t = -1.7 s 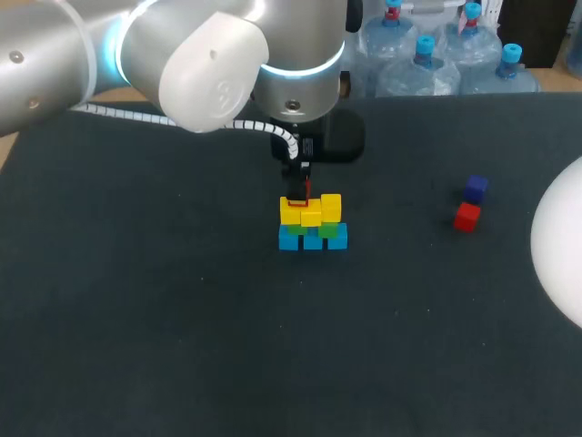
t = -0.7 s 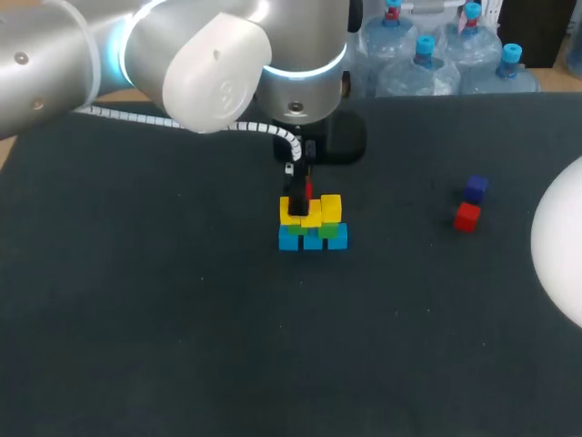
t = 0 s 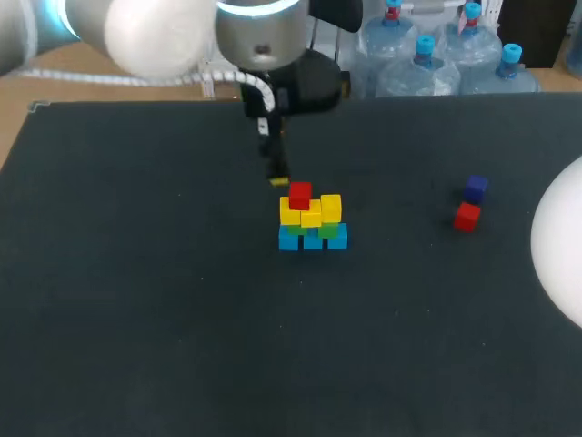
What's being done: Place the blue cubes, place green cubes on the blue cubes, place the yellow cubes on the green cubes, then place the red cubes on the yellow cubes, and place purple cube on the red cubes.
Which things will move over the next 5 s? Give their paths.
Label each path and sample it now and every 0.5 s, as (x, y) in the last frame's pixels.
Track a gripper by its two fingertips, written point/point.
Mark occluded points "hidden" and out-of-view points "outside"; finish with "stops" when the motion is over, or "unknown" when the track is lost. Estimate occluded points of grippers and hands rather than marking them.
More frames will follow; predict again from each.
robot's left gripper: (275, 129)/(278, 177) (169, 72)/(191, 125) (93, 85)/(140, 129) (78, 96)/(130, 137) stops
robot's right gripper: outside outside outside outside outside (542, 118)/outside (562, 159)/outside outside outside (523, 193)/(520, 149) (498, 227)/(489, 189)

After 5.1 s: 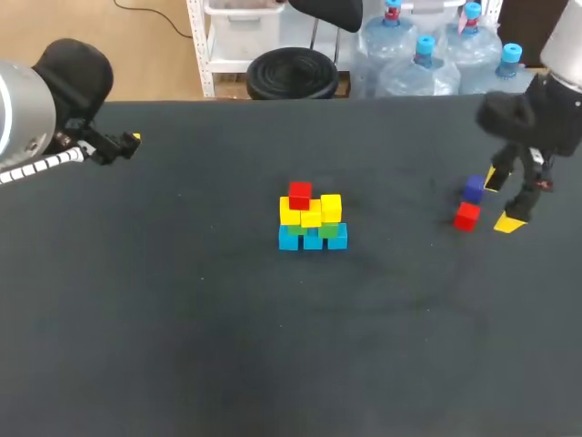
red cube: (467, 218) (467, 218) (467, 218) (467, 218) (467, 218) (466, 217) (460, 211) (439, 193) (406, 182) (378, 187) (359, 189)
robot's right gripper: (501, 228)/(492, 190) (478, 241)/(473, 203) (481, 242)/(482, 208) (481, 230)/(484, 196) (471, 232)/(474, 200) (470, 229)/(472, 205) (464, 218)/(465, 207) (443, 196)/(439, 183) (409, 182)/(402, 170) (384, 190)/(377, 178) (356, 195)/(350, 183)

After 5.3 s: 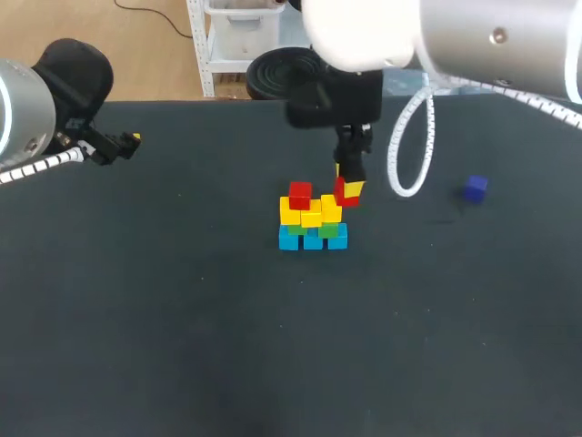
red cube: (347, 191) (336, 191) (331, 192) (328, 195) (324, 196) stops
robot's right gripper: (351, 195)/(346, 184) (341, 194)/(337, 184) (334, 196)/(330, 186) (332, 199)/(328, 189) (328, 199)/(324, 190) (326, 201)/(321, 191) (326, 201)/(321, 192) (329, 208)/(318, 188) (331, 198)/(317, 172) (414, 140)/(399, 115) (498, 201)/(501, 176)

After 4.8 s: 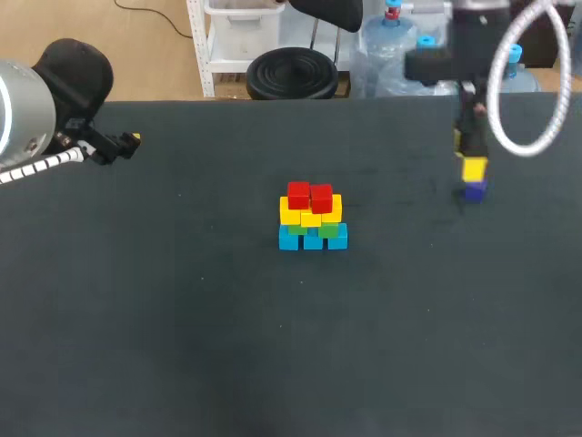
purple cube: (475, 189) (475, 189) (475, 189) (475, 189) (475, 189) (476, 187) (472, 183) (453, 164) (412, 148) (361, 147) (324, 163)
robot's right gripper: (474, 181)/(468, 157) (516, 206)/(517, 173) (510, 208)/(509, 166) (497, 207)/(496, 166) (486, 207)/(485, 169) (478, 201)/(477, 166) (476, 192)/(476, 181) (458, 172)/(457, 160) (420, 148)/(416, 135) (365, 156)/(359, 143) (329, 170)/(324, 158)

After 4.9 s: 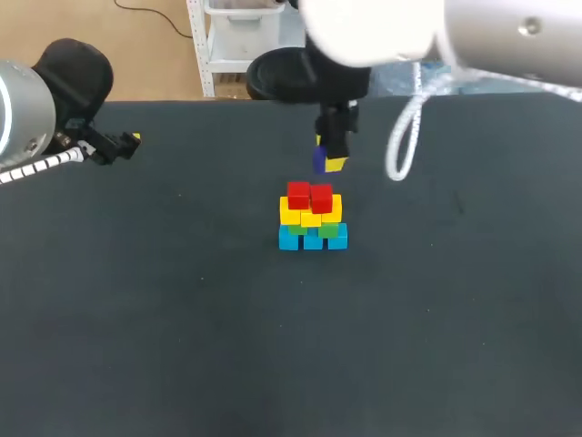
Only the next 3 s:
purple cube: (326, 160) (316, 172) (314, 177) (312, 183) stops
robot's right gripper: (332, 169)/(326, 156) (320, 179)/(317, 167) (321, 191)/(318, 180) (316, 192)/(313, 181) (315, 193)/(312, 181) (315, 192)/(312, 179) (319, 193)/(309, 162)

